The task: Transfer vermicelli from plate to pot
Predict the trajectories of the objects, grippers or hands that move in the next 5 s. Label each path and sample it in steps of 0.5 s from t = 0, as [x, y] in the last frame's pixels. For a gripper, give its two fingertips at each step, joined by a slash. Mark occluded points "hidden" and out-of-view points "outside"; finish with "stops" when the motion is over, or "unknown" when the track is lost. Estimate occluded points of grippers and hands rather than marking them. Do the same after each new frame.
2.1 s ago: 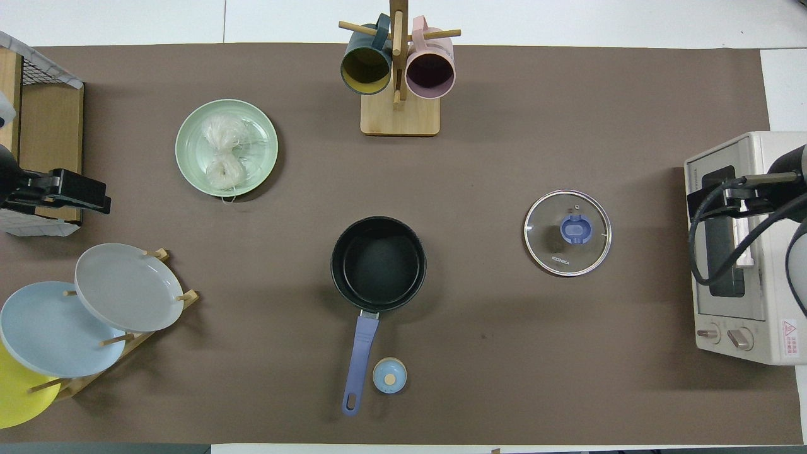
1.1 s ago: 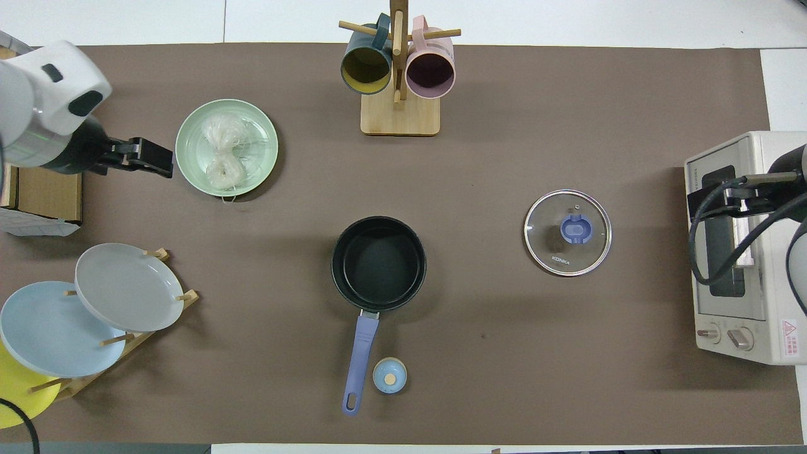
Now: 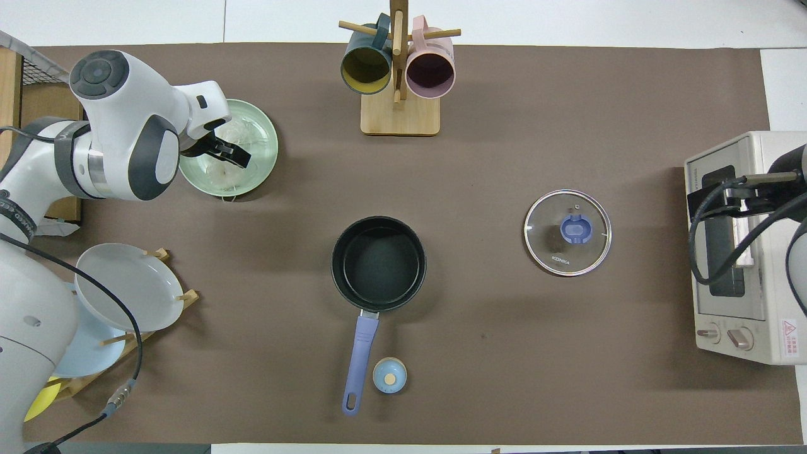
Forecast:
white vermicelli bundle: [226, 150] [226, 150] [223, 150] [241, 178] [354, 260] [382, 277] [382, 267] stops
glass lid with blue knob: [567, 233] [567, 233] [567, 233] [567, 233] [567, 233] [567, 233] [567, 233] [567, 233] [567, 233] [567, 233] [552, 226]
robot's left gripper: [240, 161]/[200, 146] [231, 158]/[208, 148] [219, 150]/[208, 147] [239, 176]/[225, 176] [358, 260]/[344, 259] [382, 274]/[370, 274] [385, 264]/[374, 263] [349, 224]/[300, 224] [210, 179]/[150, 183] [143, 203]/[77, 203] [139, 216]/[70, 214]
robot's right gripper: [771, 212]/[695, 214] [771, 212]/[695, 214] [763, 212]/[688, 215] [695, 200]/[633, 205] [611, 203]/[560, 209] [596, 210]/[550, 219] [590, 216]/[547, 229] [592, 218]/[550, 231] [591, 220]/[555, 231] [587, 221]/[558, 230] [590, 217]/[560, 226]

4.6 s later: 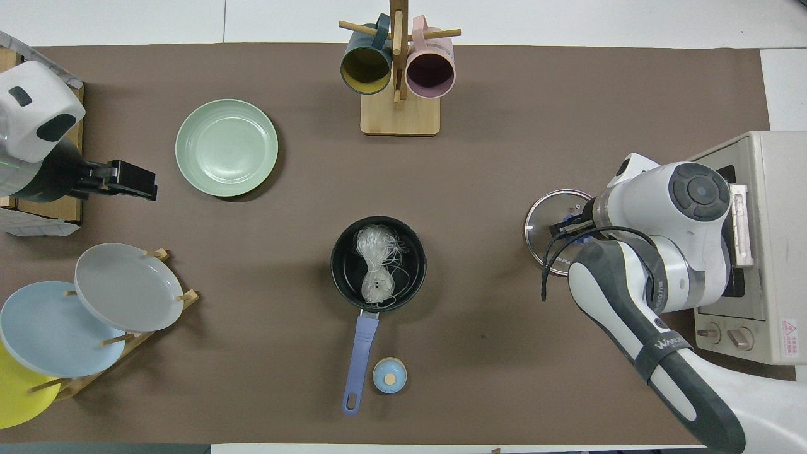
glass lid with blue knob: [567, 233] [547, 223] [495, 232] [412, 262] [382, 272] stops
robot's right gripper: [587, 221]/[558, 230] [592, 212]/[561, 221] [509, 219]/[472, 225] [432, 253]/[395, 256] [397, 269]/[361, 273] [394, 266]/[359, 270] [393, 265]/[358, 269] [392, 263]/[357, 267] [393, 263]/[357, 268] [395, 262]/[360, 268] [384, 270]/[361, 275]

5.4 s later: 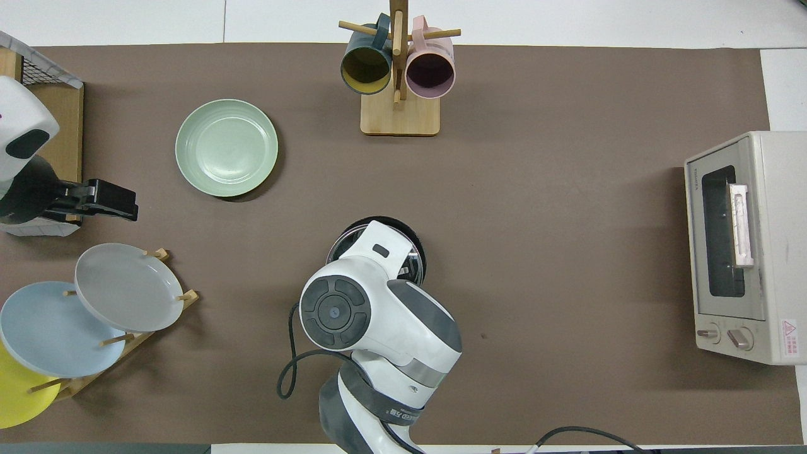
glass lid with blue knob: [375, 270] [377, 264] [384, 254] [385, 253] [381, 261] stops
robot's right gripper: [385, 269]/[362, 274] [389, 260]/[366, 265] [404, 242]/[381, 245] [398, 250]/[375, 252] [389, 266]/[365, 268] [388, 266]/[365, 269] [395, 266]/[365, 270] [415, 246]/[365, 254] [429, 225]/[376, 230] [460, 219]/[407, 223] [574, 201]/[514, 200]

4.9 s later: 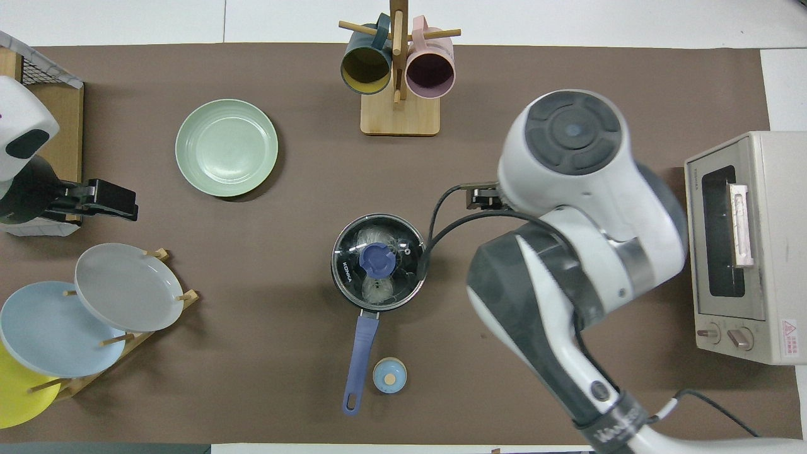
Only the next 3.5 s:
robot's right gripper: [546, 204]/[488, 204] [708, 214]/[636, 216] [762, 213]/[691, 216] [763, 213]/[692, 214] [773, 208]/[702, 208] [770, 208]/[700, 207] [778, 207]/[707, 207] [783, 208]/[710, 208]

